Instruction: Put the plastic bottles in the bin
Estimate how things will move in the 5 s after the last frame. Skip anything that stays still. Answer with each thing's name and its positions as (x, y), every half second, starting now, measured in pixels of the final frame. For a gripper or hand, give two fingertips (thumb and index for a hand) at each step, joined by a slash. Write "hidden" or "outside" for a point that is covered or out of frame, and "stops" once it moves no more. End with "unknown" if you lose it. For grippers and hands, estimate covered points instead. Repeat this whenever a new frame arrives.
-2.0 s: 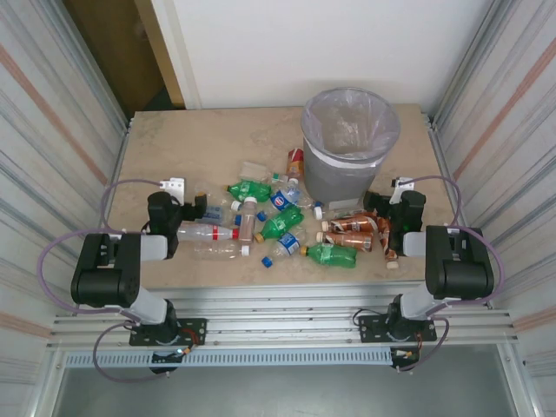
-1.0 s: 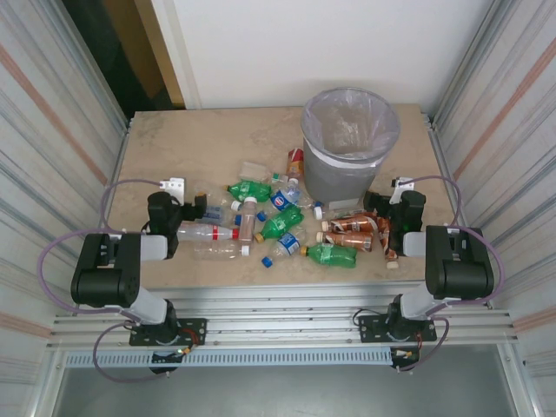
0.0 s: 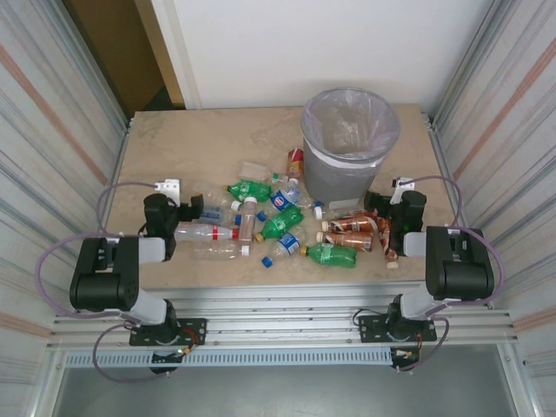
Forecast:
brown coffee bottle: (389, 240) (389, 240) (389, 240) (389, 240) (389, 240) (390, 241) (393, 237) (410, 210) (408, 140) (367, 106) (341, 118)
human hand: outside outside outside outside outside outside outside outside outside (135, 50)/(135, 63) (122, 49)/(119, 60)
robot's left gripper: (167, 193)/(196, 194) (152, 187)/(183, 185) (141, 206)/(172, 195) (148, 213)/(175, 200) (150, 215)/(177, 202) (151, 216)/(178, 203) (152, 216)/(178, 203) (151, 215)/(178, 202) (151, 214)/(178, 202) (156, 214)/(181, 202) (157, 214)/(182, 202)
robot's right gripper: (372, 191)/(399, 194) (395, 182)/(424, 191) (407, 198)/(435, 216) (393, 221)/(420, 239) (385, 228)/(408, 244) (385, 228)/(404, 242) (390, 228)/(402, 239) (402, 213)/(415, 224) (416, 131)/(434, 139) (363, 82)/(381, 84) (332, 110)/(348, 110)

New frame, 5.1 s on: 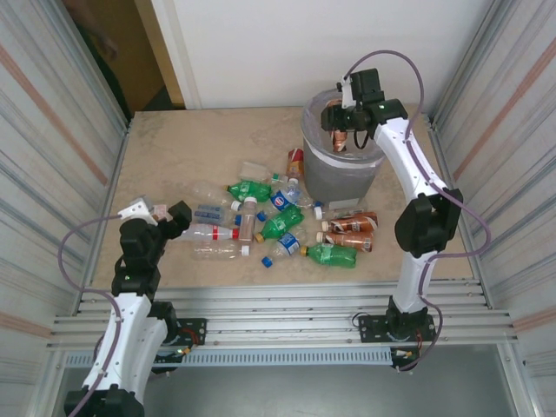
brown coffee bottle: (337, 124) (334, 162) (334, 162) (334, 162) (334, 162) (334, 162) (334, 162) (334, 162) (334, 162) hidden (336, 162)
clear bottle with pink label: (159, 224) (159, 224) (159, 224) (159, 224) (159, 224) (159, 224) (158, 224) (156, 223) (145, 210) (184, 190) (220, 182)
human hand: (117, 49)/(113, 59) (122, 56)/(120, 67) outside outside outside outside outside outside outside outside (140, 49)/(134, 56)
robot's left gripper: (157, 215)/(182, 203) (156, 216)/(181, 203) (153, 222)/(177, 206) (138, 216)/(164, 198) (137, 212)/(167, 201) (143, 219)/(172, 210) (147, 223)/(171, 215) (146, 223)/(165, 217) (132, 203)/(152, 195) (180, 182)/(196, 174) (215, 173)/(227, 165)
robot's right gripper: (327, 120)/(344, 119) (324, 124)/(350, 122) (335, 113)/(367, 111) (350, 129)/(385, 130) (360, 136)/(396, 139) (361, 138)/(396, 142) (361, 138)/(396, 142) (361, 137)/(396, 142) (353, 141)/(386, 145) (309, 153)/(339, 150) (240, 202)/(264, 189)

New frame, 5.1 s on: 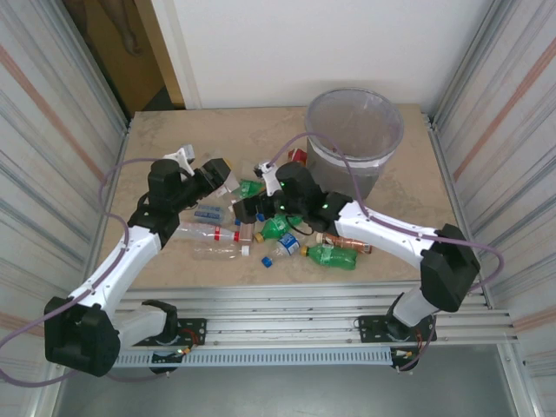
clear bottle with pink label: (225, 182) (229, 181) (234, 177) (255, 160) (330, 114) (354, 120) (356, 128) hidden hidden hidden hidden
human hand: (140, 49)/(134, 56) outside outside outside outside outside (110, 51)/(103, 59) (109, 50)/(102, 58) (107, 49)/(101, 56) (106, 48)/(101, 54) (108, 44)/(102, 50)
robot's left gripper: (217, 173)/(228, 164) (228, 174)/(238, 166) (227, 173)/(241, 162) (199, 169)/(218, 167) (166, 186)/(191, 179) (161, 192)/(186, 180) (163, 196)/(186, 181) (164, 207)/(188, 192) (161, 223)/(187, 207) (164, 235)/(190, 218) (179, 242)/(202, 223)
robot's right gripper: (235, 205)/(259, 192) (223, 194)/(241, 184) (226, 190)/(237, 184) (244, 174)/(256, 168) (321, 121)/(335, 120) (346, 130)/(360, 130) (347, 139)/(362, 139) (345, 136)/(366, 134) (344, 127)/(370, 125) (346, 126)/(378, 123) (347, 136)/(380, 134)

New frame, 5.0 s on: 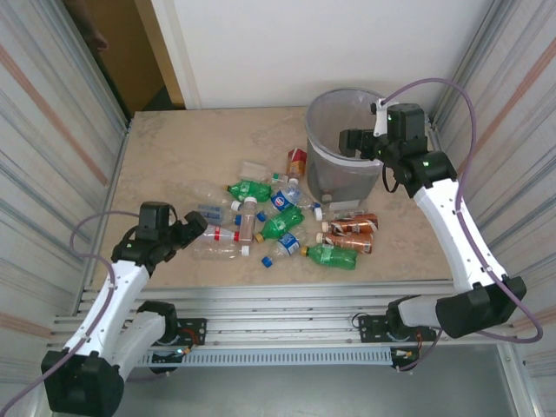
clear bottle with white cap: (220, 250) (220, 250) (220, 250) (220, 250) (216, 257) (211, 258) (205, 251) (202, 244) (203, 245) (205, 241) (215, 223)
clear bottle with red cap: (203, 232) (203, 232) (203, 232) (203, 232) (203, 232) (203, 231) (202, 236) (202, 248) (202, 254) stops
human hand: (108, 44)/(102, 50) outside outside outside outside outside outside (139, 83)/(133, 93) outside outside outside
robot's left gripper: (179, 242)/(202, 223) (190, 263)/(212, 240) (200, 261)/(220, 238) (204, 262)/(222, 240) (204, 264)/(221, 243) (205, 262)/(216, 248) (200, 246)/(211, 235) (199, 241)/(210, 231) (200, 247)/(211, 237) (202, 246)/(213, 236) (213, 223)/(223, 214)
robot's right gripper: (347, 136)/(380, 134) (347, 138)/(381, 136) (345, 139)/(379, 138) (344, 140)/(377, 139) (342, 141)/(374, 141) (341, 141)/(373, 141) (342, 140)/(375, 139) (337, 142)/(370, 140) (337, 142)/(370, 140) (337, 142)/(370, 140) (311, 159)/(342, 151)

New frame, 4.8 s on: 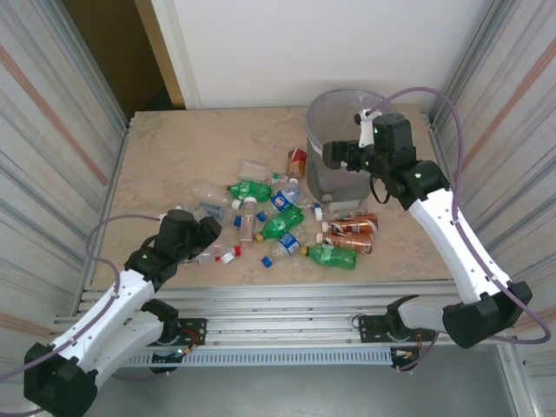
clear bottle with white cap: (207, 233) (230, 204) (246, 183) (247, 178) (271, 160) (345, 104) (356, 114) hidden hidden hidden hidden
robot's left gripper: (206, 234)/(217, 225) (231, 195)/(240, 187) (245, 179)/(254, 172) (247, 176)/(255, 168) (237, 168)/(252, 161) (201, 168)/(225, 168) (196, 176)/(222, 174) (193, 178)/(220, 174) (190, 181)/(217, 176) (180, 202)/(208, 191) (177, 253)/(199, 231)
robot's right gripper: (329, 147)/(361, 144) (272, 191)/(295, 181) (244, 195)/(260, 189) (242, 193)/(252, 189) (257, 176)/(270, 174) (329, 120)/(346, 120) (346, 124)/(364, 124) (353, 132)/(381, 130) (354, 130)/(380, 128) (341, 128)/(374, 124) (343, 135)/(377, 134)

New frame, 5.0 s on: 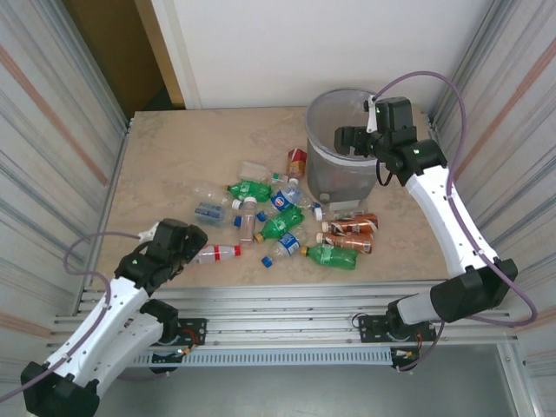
clear bottle with red cap: (202, 255) (202, 255) (202, 255) (202, 251) (205, 241) (208, 231) (211, 223) (213, 213) (223, 197) (262, 150) (347, 118)
robot's left gripper: (178, 259)/(199, 236) (183, 270)/(200, 246) (184, 266)/(197, 243) (183, 257)/(191, 243) (186, 249)/(191, 239) (192, 228)/(196, 219) (198, 211)/(202, 203) (203, 201)/(207, 192) (201, 202)/(210, 182) (183, 180)/(200, 172) (183, 185)/(204, 177)
robot's right gripper: (343, 136)/(376, 135) (340, 136)/(373, 136) (338, 138)/(371, 138) (336, 139)/(368, 139) (317, 147)/(348, 144) (269, 175)/(293, 166) (237, 226)/(251, 213) (232, 239)/(242, 230) (236, 232)/(241, 227) (270, 189)/(278, 185) (346, 156)/(354, 157)

